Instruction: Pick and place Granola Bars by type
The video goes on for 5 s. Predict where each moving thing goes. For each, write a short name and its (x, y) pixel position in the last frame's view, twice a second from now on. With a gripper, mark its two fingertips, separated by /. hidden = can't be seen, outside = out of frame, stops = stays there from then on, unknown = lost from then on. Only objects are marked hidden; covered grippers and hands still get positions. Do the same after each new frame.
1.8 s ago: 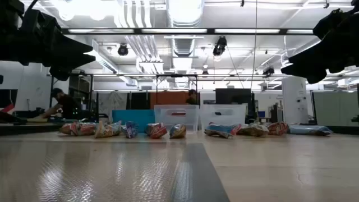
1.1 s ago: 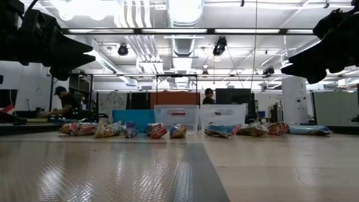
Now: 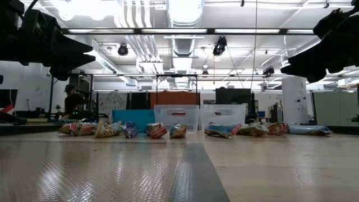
robot's right gripper: (288, 63)/(281, 71) (288, 63)/(281, 71) (285, 42)/(280, 52) outside/(273, 10) outside outside (248, 37)/(253, 32) (259, 56)/(258, 49) (266, 67)/(263, 61) (274, 83)/(269, 79) (277, 99)/(271, 95)

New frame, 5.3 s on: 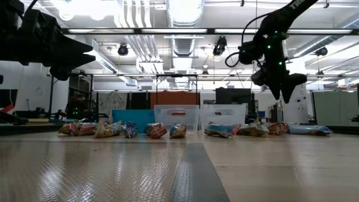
gray and red granola bar: hidden hidden hidden hidden hidden hidden hidden (285, 114) (282, 94) (281, 78) (271, 66)
robot's right gripper: (287, 102)/(278, 100) (286, 100)/(277, 97) (283, 108)/(274, 103) (287, 119)/(277, 114) (285, 126)/(276, 121) (287, 128)/(279, 124) (284, 126)/(283, 126) (283, 111)/(283, 111) (280, 91)/(280, 91) (278, 75)/(278, 75) (267, 61)/(267, 61)

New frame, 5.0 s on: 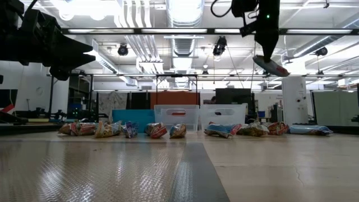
gray and red granola bar: (271, 66) (253, 57) (235, 56) (219, 62) (202, 70) (192, 82) (187, 97) (181, 112) (180, 124) stops
robot's right gripper: (267, 61)/(267, 61) (247, 49)/(247, 49) (231, 47)/(231, 47) (215, 58)/(215, 58) (201, 66)/(201, 66) (181, 78)/(181, 78) (174, 98)/(174, 98) (176, 112)/(176, 112) (172, 112)/(173, 112) (176, 95)/(178, 95) (195, 68)/(202, 68)

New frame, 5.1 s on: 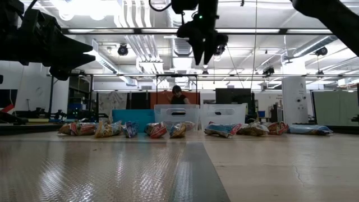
red and tan granola bar: (275, 128) (275, 128) (275, 128) (275, 128) (275, 128) (275, 128) (275, 128) (280, 117) (278, 89) (263, 57) (236, 48)
robot's right gripper: (200, 65)/(207, 65) (210, 51)/(224, 52) (231, 62)/(251, 63) (245, 85)/(267, 87) (256, 108)/(278, 111) (264, 127)/(286, 127) (265, 133)/(284, 133) (274, 130)/(278, 130) (285, 89)/(286, 89) (269, 57)/(270, 58) (243, 49)/(243, 49)

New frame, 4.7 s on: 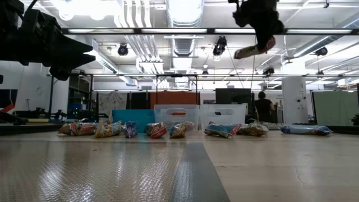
red and tan granola bar: (255, 49) (224, 47) (205, 58) (197, 77) (186, 86) (178, 99) (177, 110) (179, 118) (180, 120) stops
robot's right gripper: (261, 50)/(262, 51) (231, 49)/(231, 49) (211, 59)/(211, 59) (203, 78)/(203, 78) (191, 88)/(191, 88) (186, 101)/(186, 101) (185, 113)/(185, 113) (187, 124)/(187, 124) (188, 123)/(187, 122) (189, 102)/(189, 101) (186, 70)/(194, 71)

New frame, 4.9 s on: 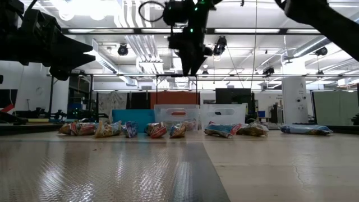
blue and red granola bar: (222, 130) (222, 130) (222, 130) (222, 130) (222, 130) (222, 130) (222, 130) (221, 130) (222, 110) (216, 84) (204, 66)
robot's right gripper: (186, 76)/(193, 76) (190, 59)/(208, 62) (189, 66)/(210, 68) (184, 80)/(208, 85) (193, 97)/(219, 102) (203, 121)/(231, 124) (214, 133)/(237, 135) (224, 136)/(233, 136) (230, 114)/(231, 115) (230, 84)/(231, 85) (216, 65)/(216, 66)

